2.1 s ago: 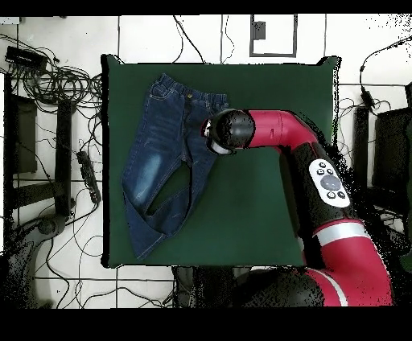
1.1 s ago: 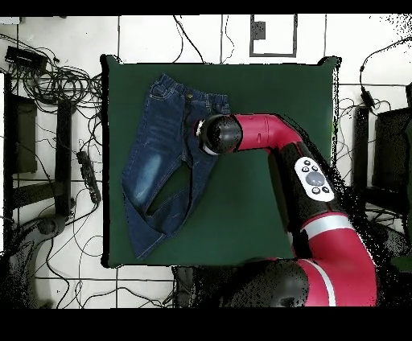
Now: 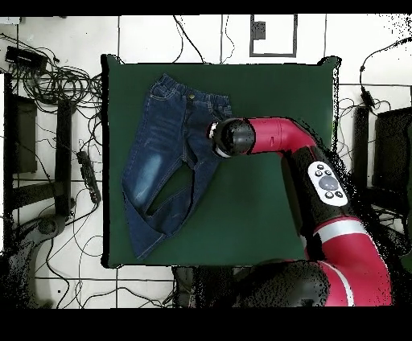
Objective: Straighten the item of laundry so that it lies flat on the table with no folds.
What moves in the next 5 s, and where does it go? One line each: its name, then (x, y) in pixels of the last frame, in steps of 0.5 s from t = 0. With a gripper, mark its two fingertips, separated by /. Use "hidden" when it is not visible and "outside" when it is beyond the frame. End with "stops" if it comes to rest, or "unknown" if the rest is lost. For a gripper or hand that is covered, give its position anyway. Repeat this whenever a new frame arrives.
blue denim jeans: (173, 158) (173, 158) (173, 158) (173, 158) (173, 158) (177, 158) (185, 159) (196, 160) (196, 160) stops
gripper: (214, 129)/(225, 133) (218, 131)/(230, 135) (216, 131)/(227, 135) (218, 132)/(225, 134) (222, 132)/(222, 132) (225, 131)/(225, 131) (244, 132)/(244, 132) (258, 138)/(258, 138) (257, 136)/(257, 136) (258, 133)/(258, 133) (259, 130)/(259, 130)

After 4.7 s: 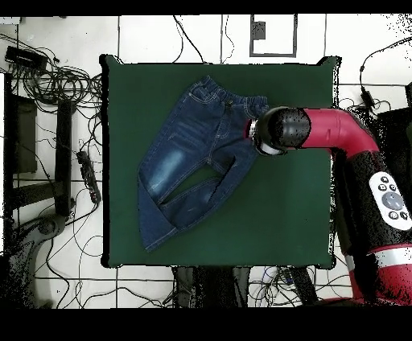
blue denim jeans: (197, 158) (198, 157) (202, 156) (206, 156) (206, 156) (207, 156) (210, 156) (219, 156) (222, 156) stops
gripper: (258, 131)/(258, 131) (259, 129)/(259, 129) (264, 129)/(264, 129) (267, 130)/(267, 130) (267, 130)/(267, 130) (269, 131)/(269, 131) (271, 133)/(271, 133) (283, 136)/(283, 136) (286, 138)/(287, 138) (284, 135)/(297, 136) (287, 132)/(301, 132)

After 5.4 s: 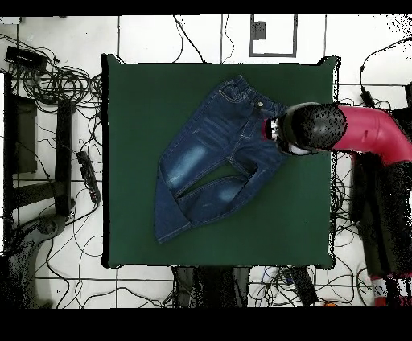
gripper: (275, 128)/(289, 128) (245, 129)/(259, 128) (246, 158)/(260, 158) (246, 169)/(260, 171) (222, 172)/(235, 175) (196, 171)/(208, 175) (181, 170)/(192, 175) (180, 178)/(191, 182) (183, 179)/(193, 183) (179, 180)/(189, 185) (166, 180)/(176, 187)

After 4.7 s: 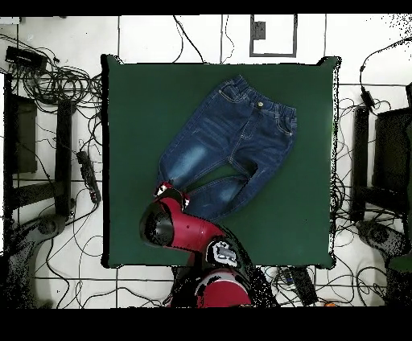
gripper: (173, 180)/(184, 187) (159, 180)/(169, 187) (155, 182)/(165, 189) (163, 182)/(173, 189) (191, 176)/(201, 184) (206, 179)/(215, 187) (199, 185)/(209, 193) (194, 184)/(203, 191) (189, 184)/(199, 191) (182, 185)/(192, 192) (178, 187)/(188, 194)

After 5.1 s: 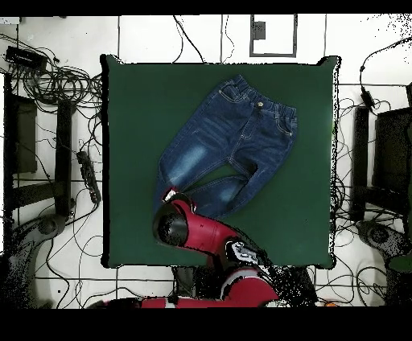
gripper: (178, 189)/(187, 196) (177, 189)/(186, 196) (177, 187)/(185, 195) (175, 185)/(183, 194) (174, 183)/(181, 192) (167, 183)/(175, 193) (150, 189)/(159, 199) (146, 181)/(155, 191) (172, 174)/(180, 185) (193, 167)/(201, 177) (178, 158)/(187, 167)

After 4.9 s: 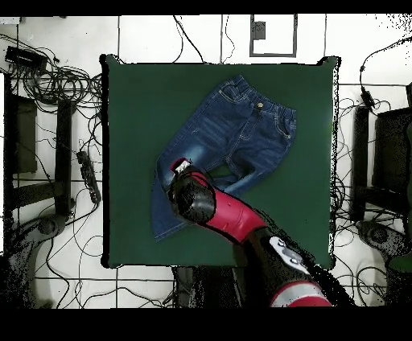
gripper: (184, 159)/(193, 168) (160, 161)/(169, 169) (142, 169)/(151, 175) (134, 182)/(143, 188) (134, 185)/(144, 190) (145, 183)/(154, 188) (151, 181)/(161, 186) (147, 190)/(157, 195) (144, 196)/(153, 201) (149, 192)/(159, 197) (159, 186)/(169, 191)

